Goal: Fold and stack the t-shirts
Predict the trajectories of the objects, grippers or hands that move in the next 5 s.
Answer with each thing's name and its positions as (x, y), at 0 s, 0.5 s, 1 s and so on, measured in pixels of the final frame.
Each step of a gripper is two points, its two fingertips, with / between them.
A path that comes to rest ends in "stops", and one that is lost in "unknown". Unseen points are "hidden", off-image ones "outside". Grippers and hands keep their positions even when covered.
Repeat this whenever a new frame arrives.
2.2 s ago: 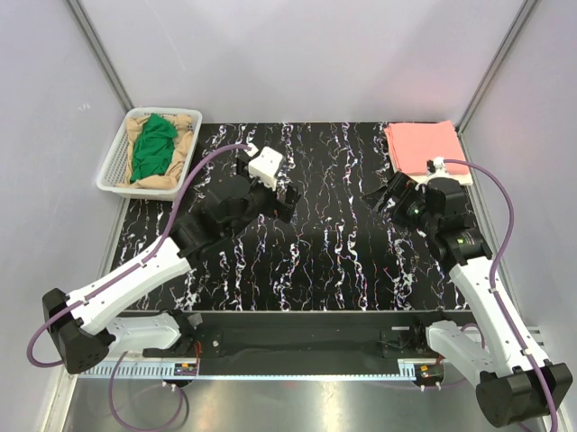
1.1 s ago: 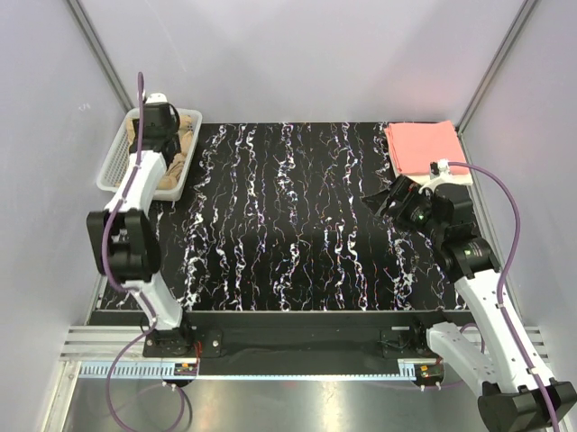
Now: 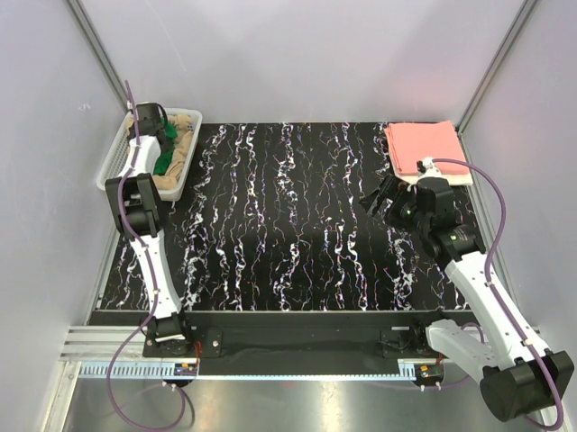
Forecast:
green t-shirt: (154, 147) (155, 146) (161, 137) (214, 190) (274, 255) (286, 225) (290, 220) stops
robot's left gripper: (145, 156)/(159, 152) (153, 160)/(156, 158) (163, 114)/(163, 114) (157, 45)/(157, 45) (252, 220)/(252, 220) (256, 155)/(258, 155) (248, 213)/(262, 214) (241, 227)/(259, 226) (252, 222)/(256, 222) (230, 207)/(241, 206) (232, 211)/(242, 210)
robot's right gripper: (360, 202)/(386, 212) (360, 198)/(387, 207) (361, 198)/(388, 207) (364, 198)/(390, 207) (359, 228)/(382, 239) (342, 247)/(364, 257) (340, 266)/(359, 276) (341, 269)/(347, 273) (347, 265)/(347, 265) (340, 267)/(352, 274) (339, 271)/(351, 278)

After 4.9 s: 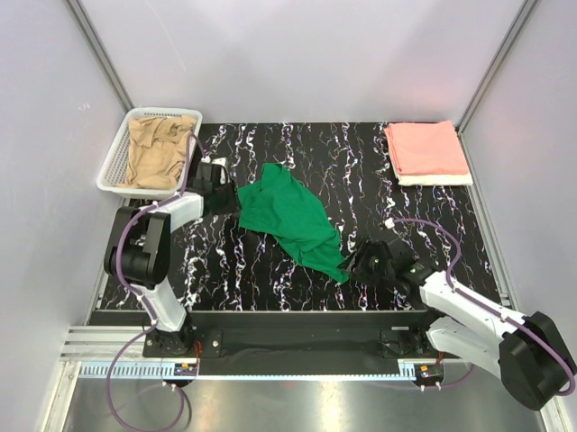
green t-shirt: (290, 220) (291, 219) (291, 216) (287, 207) (293, 238) (299, 243) stops
robot's left gripper: (231, 210)/(241, 209) (243, 211)/(245, 211) (240, 188)/(240, 188) (197, 144)/(197, 144) (221, 193)/(221, 193) (238, 183)/(242, 182) (212, 216)/(222, 212) (209, 239)/(220, 231) (210, 241)/(221, 232) (211, 242)/(221, 233) (212, 236)/(220, 228)
robot's right gripper: (338, 268)/(349, 275) (341, 274)/(353, 282) (348, 266)/(348, 266) (393, 214)/(393, 214) (376, 226)/(377, 227) (374, 222)/(376, 223) (362, 212)/(376, 216) (360, 215)/(375, 221) stops

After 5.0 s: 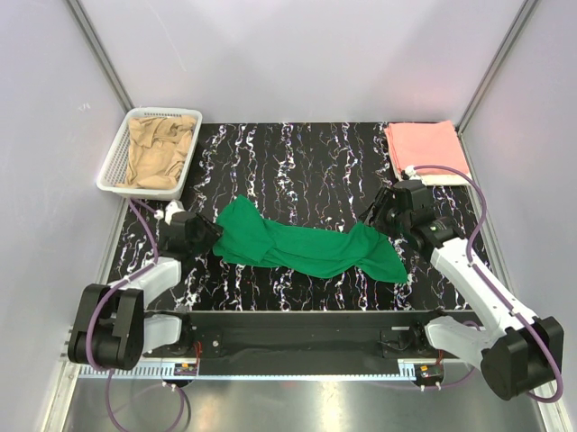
robot's left gripper: (212, 236)/(220, 229) (215, 231)/(223, 224) (217, 239)/(225, 233) (219, 234)/(227, 228) (220, 233)/(227, 227) (219, 232)/(219, 232) (205, 189)/(205, 189) (201, 209)/(201, 209) (206, 214)/(206, 214) (211, 214)/(211, 214) (210, 213)/(210, 213)
robot's right gripper: (360, 217)/(374, 223) (357, 222)/(371, 228) (356, 223)/(370, 229) (355, 223)/(369, 229) (354, 223)/(368, 229) (354, 224)/(368, 230) (374, 232)/(388, 241) (375, 238)/(389, 250) (365, 211)/(375, 219) (369, 226)/(374, 230) (367, 222)/(372, 226)

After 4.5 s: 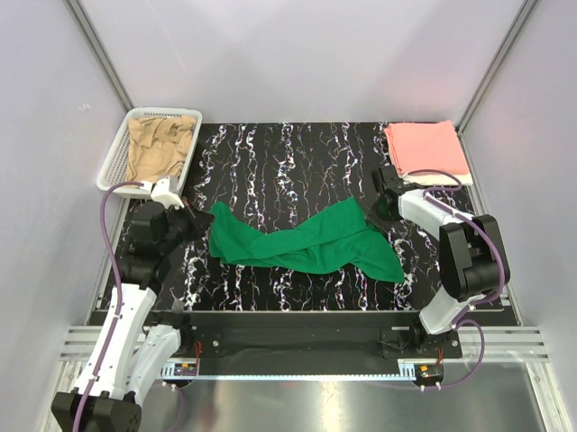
green t-shirt: (309, 242) (309, 242) (309, 242) (310, 241) (312, 240) (312, 230) (303, 214) (302, 211) (262, 120) (296, 178) (300, 205)
robot's left gripper: (211, 214)/(211, 214) (210, 213)/(210, 213) (210, 213)/(210, 213) (211, 213)/(211, 213) (211, 213)/(211, 213) (189, 167)/(189, 167) (154, 163)/(154, 163) (192, 88)/(192, 88) (163, 68)/(163, 68) (207, 209)/(207, 209) (207, 242)/(207, 242)
robot's right gripper: (369, 225)/(374, 229) (366, 222)/(372, 226) (366, 224)/(371, 228) (370, 225)/(370, 225) (376, 208)/(376, 208) (424, 158)/(424, 158) (480, 185)/(480, 185) (402, 101)/(402, 101) (438, 75)/(438, 75) (413, 204)/(413, 204) (404, 253)/(404, 253)

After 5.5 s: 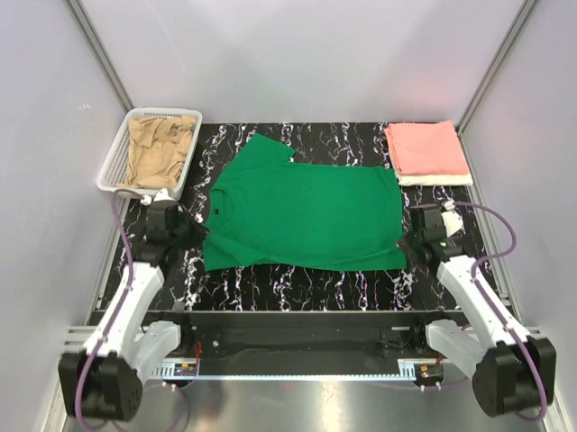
robot's left gripper: (206, 230)/(206, 230) (213, 209)/(213, 209) (219, 207)/(219, 207) (218, 204)/(218, 204) (214, 195)/(218, 194) (213, 186)/(222, 184) (202, 224)/(210, 219) (205, 246)/(216, 239) (208, 248)/(216, 243) (203, 246)/(209, 242) (203, 241)/(208, 238)
robot's right gripper: (402, 246)/(402, 246) (404, 230)/(404, 230) (405, 230)/(405, 230) (399, 230)/(399, 230) (396, 220)/(404, 225) (388, 242)/(392, 245) (396, 253)/(399, 256) (384, 247)/(390, 255) (389, 250)/(394, 260) (399, 245)/(402, 253) (407, 246)/(411, 254)

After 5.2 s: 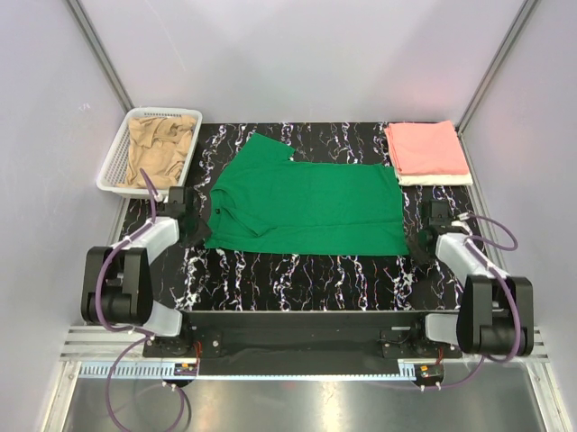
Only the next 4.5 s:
robot's left gripper: (199, 241)/(207, 236) (195, 237)/(204, 232) (203, 253)/(211, 246) (200, 246)/(207, 242) (191, 221)/(204, 214) (182, 208)/(190, 199) stops
robot's right gripper: (410, 248)/(413, 254) (401, 232)/(403, 236) (381, 235)/(381, 236) (386, 236)/(386, 237) (377, 214)/(382, 217) (272, 208)/(281, 203) (246, 225)/(255, 215) (246, 234)/(254, 223) (248, 231)/(253, 223) (253, 226)/(257, 219)

